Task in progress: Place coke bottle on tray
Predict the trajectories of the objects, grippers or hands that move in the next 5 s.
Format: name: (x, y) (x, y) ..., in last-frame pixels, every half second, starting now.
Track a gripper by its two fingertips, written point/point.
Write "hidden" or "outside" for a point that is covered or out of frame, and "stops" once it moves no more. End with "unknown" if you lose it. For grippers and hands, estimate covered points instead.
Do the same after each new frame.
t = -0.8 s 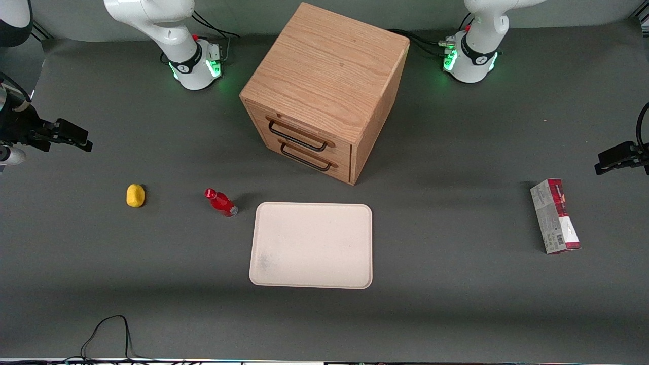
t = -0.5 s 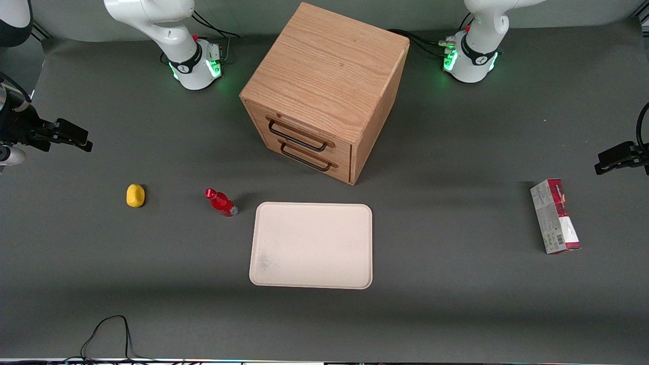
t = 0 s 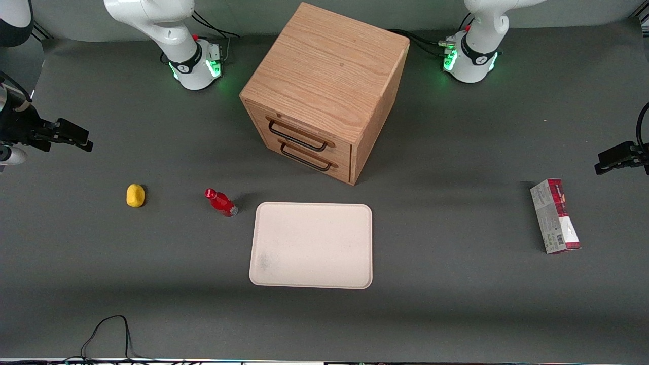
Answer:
red coke bottle: (221, 203) (221, 203) (221, 203) (221, 203) (221, 203) (221, 203) (221, 203) (221, 203) (221, 203) (209, 199) (187, 192)
gripper: (52, 148)/(90, 148) (61, 149)/(99, 148) (88, 161)/(127, 157) (137, 168)/(175, 164) (159, 179)/(194, 174) (187, 200)/(218, 196) (205, 203)/(234, 199) (204, 201)/(233, 198) (209, 200)/(229, 198) (202, 200)/(215, 199) (172, 188)/(186, 187)

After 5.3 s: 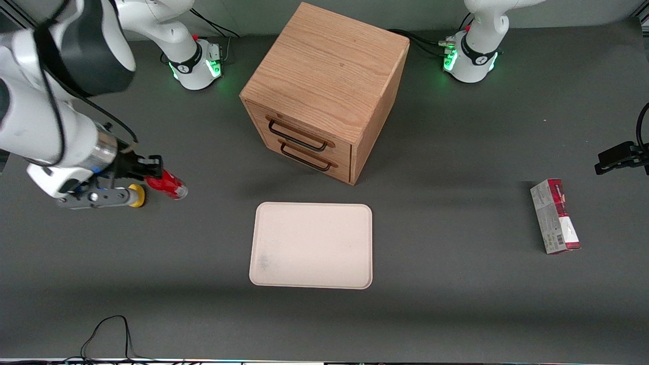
red coke bottle: (164, 184) (172, 195) (209, 216) (232, 224) (243, 235) (253, 245) (261, 252) stops
gripper: (144, 176)/(159, 175) (144, 184)/(161, 182) (191, 212)/(208, 209) (215, 217)/(231, 213) (239, 241)/(253, 239) (247, 251)/(260, 249) (246, 253)/(262, 250) (231, 250)/(263, 245) (189, 212)/(227, 207) (130, 190)/(168, 190) (79, 159)/(115, 160)

